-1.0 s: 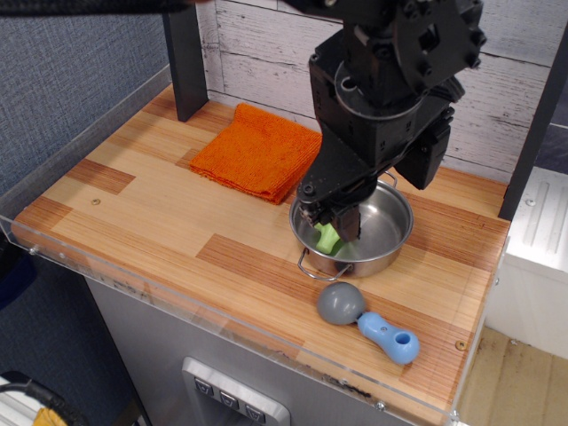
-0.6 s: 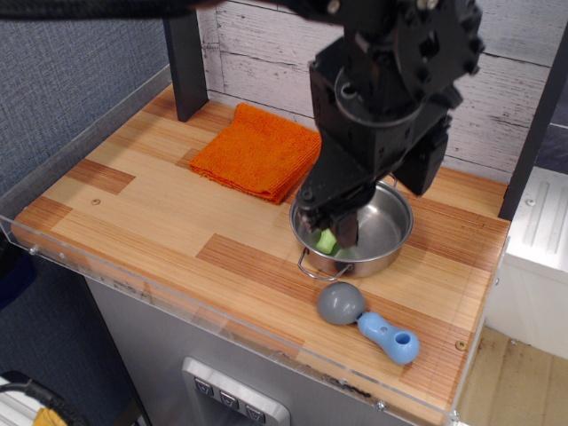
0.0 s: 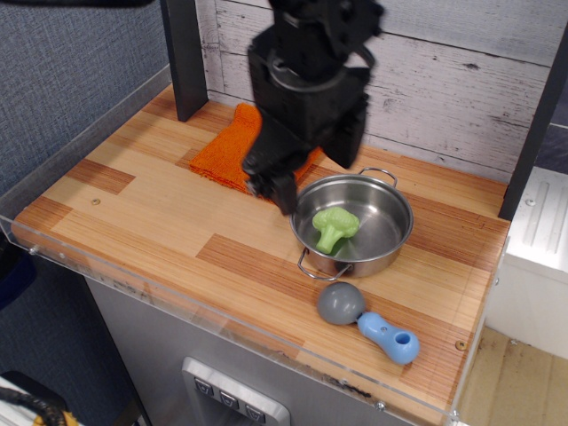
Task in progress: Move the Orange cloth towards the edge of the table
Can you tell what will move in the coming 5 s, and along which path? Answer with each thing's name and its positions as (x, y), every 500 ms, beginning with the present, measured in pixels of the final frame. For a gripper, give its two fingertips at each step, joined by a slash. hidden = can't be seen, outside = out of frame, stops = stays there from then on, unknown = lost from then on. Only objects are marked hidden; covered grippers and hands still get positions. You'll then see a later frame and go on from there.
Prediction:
orange folded cloth: (259, 153) (259, 153) (259, 153) (259, 153) (259, 154) (257, 154) (242, 164) (207, 200) (184, 222) (175, 233) (172, 241)
black robot gripper: (289, 212)/(347, 167) (253, 173)/(302, 132) (255, 165)/(302, 132) (261, 180)/(304, 149) (262, 183)/(303, 153) (263, 182)/(300, 151) (249, 193)/(287, 162) (217, 233)/(256, 197) (198, 255)/(233, 212) (189, 267)/(223, 225) (184, 278)/(218, 235)

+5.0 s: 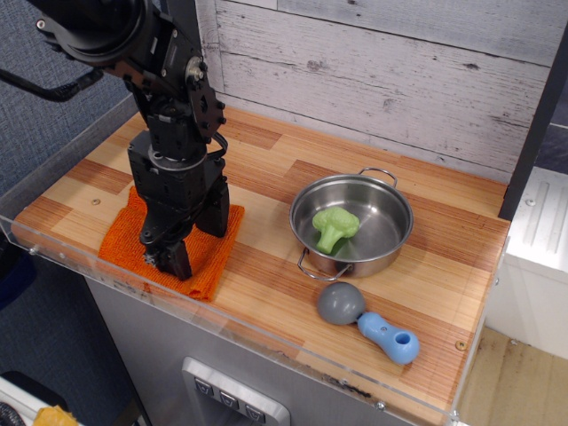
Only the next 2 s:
orange folded cloth: (172, 241) (173, 241) (176, 232) stops
black robot gripper: (184, 278)/(218, 235) (184, 273)/(220, 231) (188, 241)/(224, 199) (194, 186)/(233, 141) (198, 166)/(237, 118)

